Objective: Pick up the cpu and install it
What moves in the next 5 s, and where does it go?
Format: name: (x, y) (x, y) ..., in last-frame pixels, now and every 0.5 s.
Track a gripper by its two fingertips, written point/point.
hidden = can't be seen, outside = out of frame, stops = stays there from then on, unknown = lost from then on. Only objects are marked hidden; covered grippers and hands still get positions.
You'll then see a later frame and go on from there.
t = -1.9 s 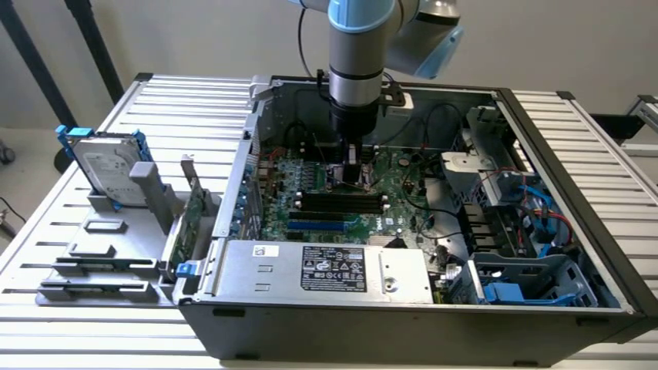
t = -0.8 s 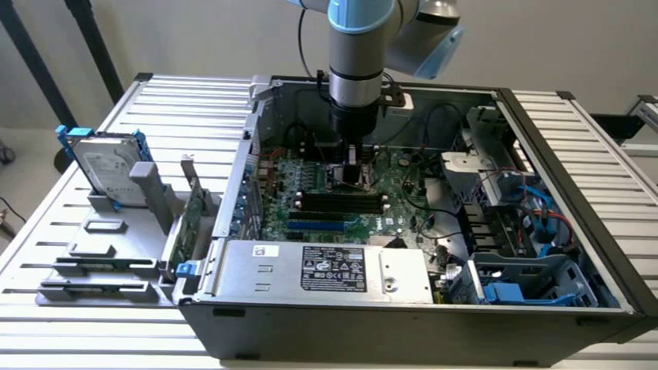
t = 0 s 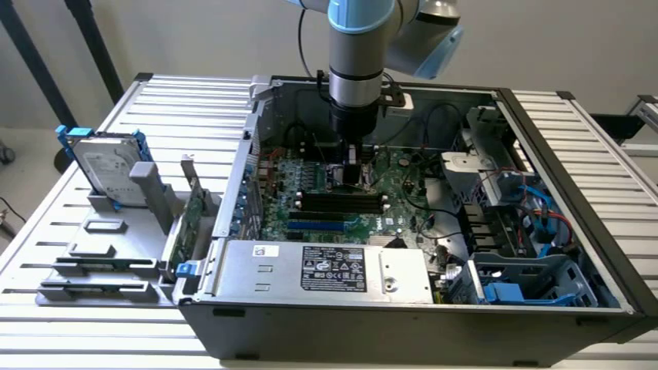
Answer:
gripper: (350, 191)/(349, 171) (350, 189)/(349, 169) (350, 188)/(349, 168) (350, 188)/(349, 168) (349, 188)/(349, 168) (349, 189)/(348, 168) (349, 188)/(348, 168) (349, 186)/(348, 166) (349, 183)/(349, 163) (347, 180)/(347, 164) (343, 175)/(343, 168)

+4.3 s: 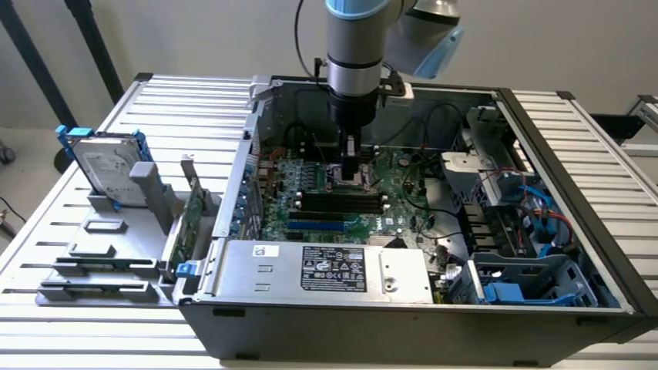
gripper: (348, 182)/(348, 163) (345, 177)/(345, 167) (340, 172)/(340, 170) (333, 171)/(333, 170) (330, 170)/(330, 169) (330, 170)/(330, 169) (330, 170)/(330, 169) (330, 170)/(330, 169) (341, 167)/(341, 167) (354, 160)/(354, 160) (367, 154)/(367, 154)

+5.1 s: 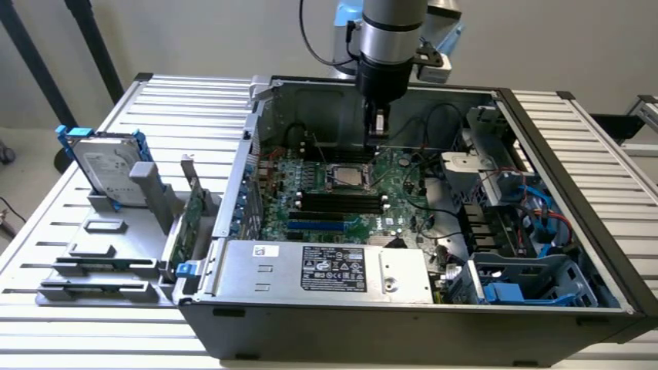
thin metal socket lever: (377, 155) (377, 155) (377, 155) (377, 155) (377, 155) (376, 155) (374, 155) (371, 154) (368, 153) (364, 153) (361, 152)
gripper: (370, 153)/(370, 153) (383, 151)/(383, 150) (396, 150)/(396, 150) (404, 151)/(404, 151) (403, 155)/(403, 155) (401, 159)/(401, 159) (394, 159)/(394, 159) (388, 159)/(387, 159) (380, 159)/(380, 158) (372, 158)/(372, 158) (363, 159)/(363, 159)

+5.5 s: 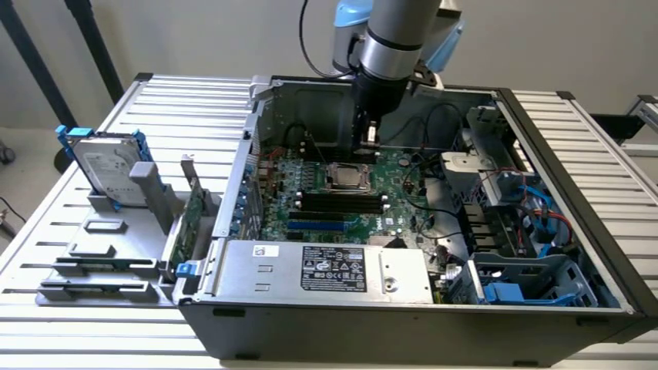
thin metal socket lever: (357, 153) (353, 155) (350, 157) (348, 159) (347, 160) stops
gripper: (355, 161)/(355, 161) (346, 164)/(346, 163) (337, 166)/(337, 166) (333, 168)/(333, 168) (331, 170)/(331, 170) stops

